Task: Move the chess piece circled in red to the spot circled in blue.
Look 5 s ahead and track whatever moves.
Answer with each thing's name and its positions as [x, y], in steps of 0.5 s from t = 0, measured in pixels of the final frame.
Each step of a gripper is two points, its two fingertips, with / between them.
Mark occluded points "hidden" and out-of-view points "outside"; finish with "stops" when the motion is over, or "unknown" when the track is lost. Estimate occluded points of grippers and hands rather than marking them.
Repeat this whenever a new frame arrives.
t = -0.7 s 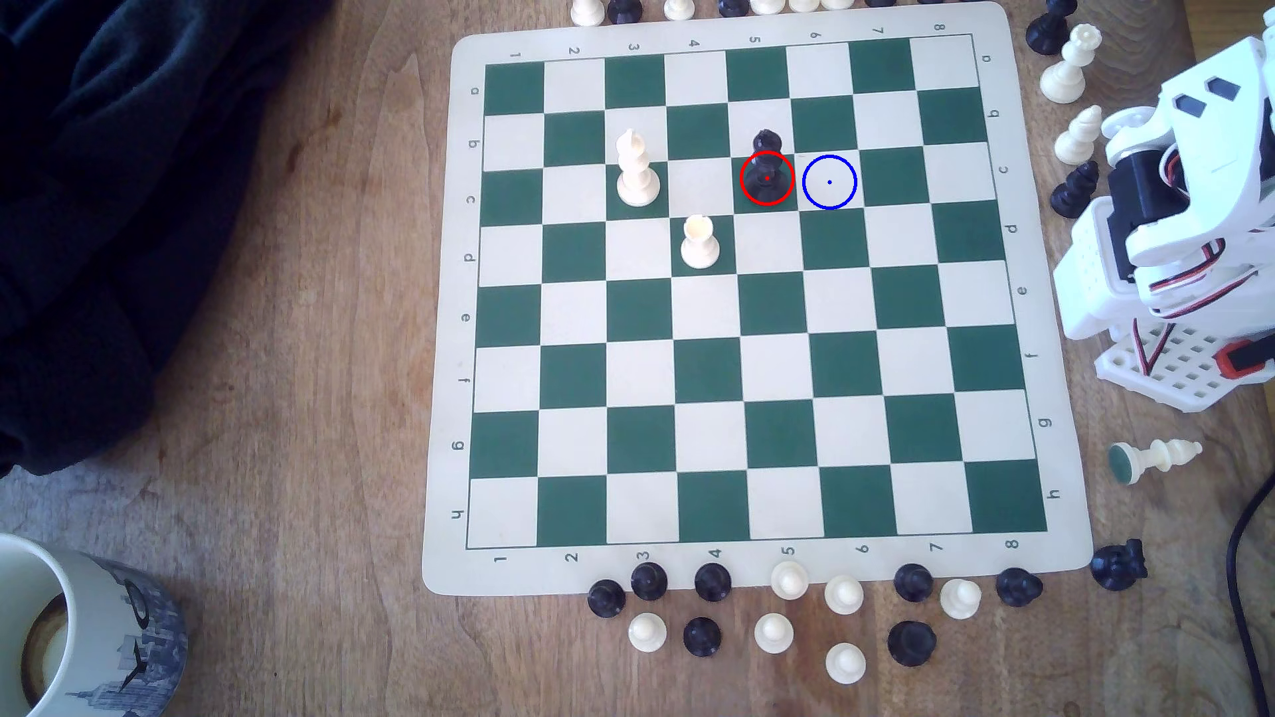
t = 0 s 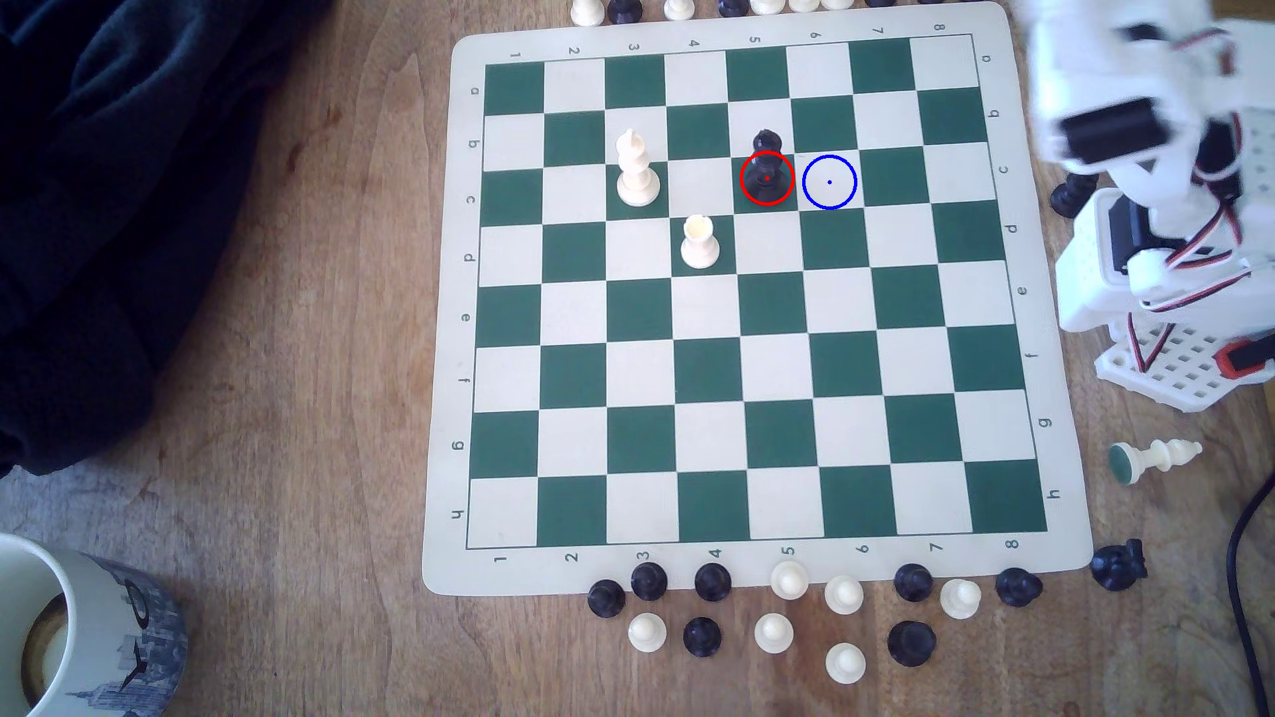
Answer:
black chess piece: [767, 167] [767, 167] [767, 167] [767, 167] [767, 167] [767, 167] [767, 167] [767, 167] [759, 142] [822, 129] [831, 142]
gripper: outside [767, 40]/[767, 40] [758, 98]/[758, 98] [752, 127]/[763, 107] [757, 146]/[776, 115] [757, 167]/[775, 139] [749, 177]/[765, 150] [750, 177]/[759, 162] [744, 153]/[753, 138] [807, 127]/[815, 113] [819, 144]/[828, 131]

